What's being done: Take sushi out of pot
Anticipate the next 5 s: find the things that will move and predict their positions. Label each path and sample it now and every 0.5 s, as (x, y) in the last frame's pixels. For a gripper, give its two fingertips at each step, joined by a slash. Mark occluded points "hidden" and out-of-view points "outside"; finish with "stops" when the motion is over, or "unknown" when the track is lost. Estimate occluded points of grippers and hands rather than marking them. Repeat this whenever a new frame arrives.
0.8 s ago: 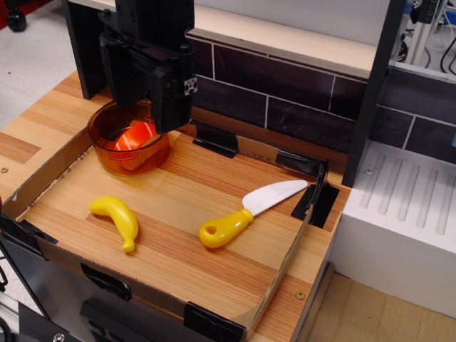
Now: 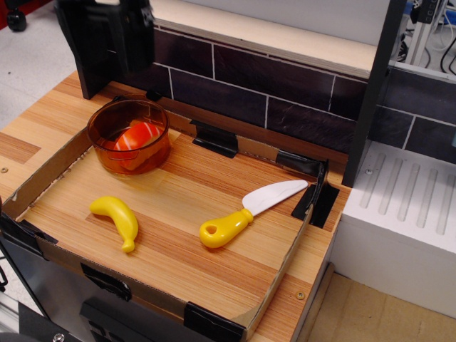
salmon sushi piece: (137, 145) (137, 145) (137, 145) (137, 145) (137, 145) (134, 143) (129, 140) (122, 135) (109, 108) (112, 100) (125, 138)
black robot gripper: (90, 51)/(133, 71) (71, 60)/(106, 70) (81, 84)/(115, 94) (87, 99)/(121, 111) (94, 109)/(128, 124) (105, 119)/(136, 133) (115, 124)/(140, 138) (113, 123)/(137, 138) (97, 94)/(123, 108) (99, 82)/(126, 96) (115, 121)/(141, 135)

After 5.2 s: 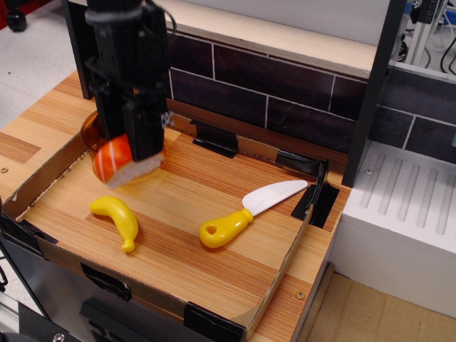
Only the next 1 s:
salmon sushi piece: (128, 159) (149, 171) (162, 186)
black robot gripper: (118, 144)/(145, 158) (141, 159)/(166, 174) (156, 175)/(179, 192)

